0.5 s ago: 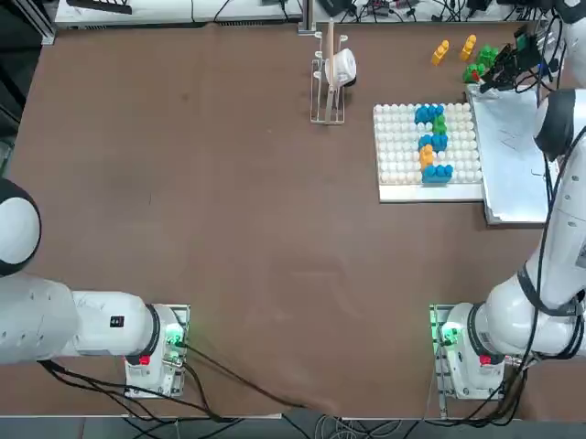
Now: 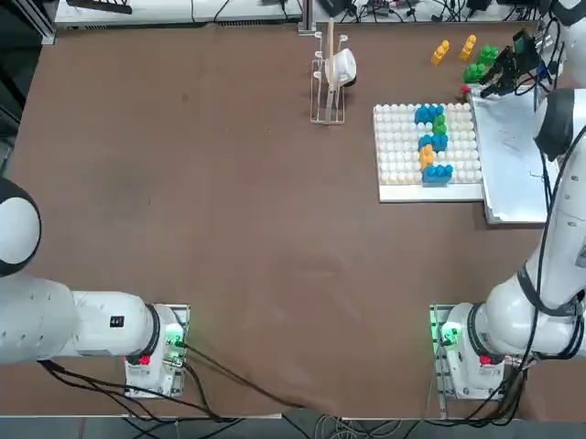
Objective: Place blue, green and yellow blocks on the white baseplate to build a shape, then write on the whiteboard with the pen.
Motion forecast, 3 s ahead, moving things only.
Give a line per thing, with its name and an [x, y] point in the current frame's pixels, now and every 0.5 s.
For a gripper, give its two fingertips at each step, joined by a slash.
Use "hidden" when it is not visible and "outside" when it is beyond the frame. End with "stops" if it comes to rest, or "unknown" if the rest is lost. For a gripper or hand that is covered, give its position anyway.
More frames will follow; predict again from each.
right black gripper: [482, 95]/[481, 81] [490, 86]/[484, 67] [498, 78]/[488, 53] [510, 55]/[493, 31] [517, 37]/[495, 16] outside outside

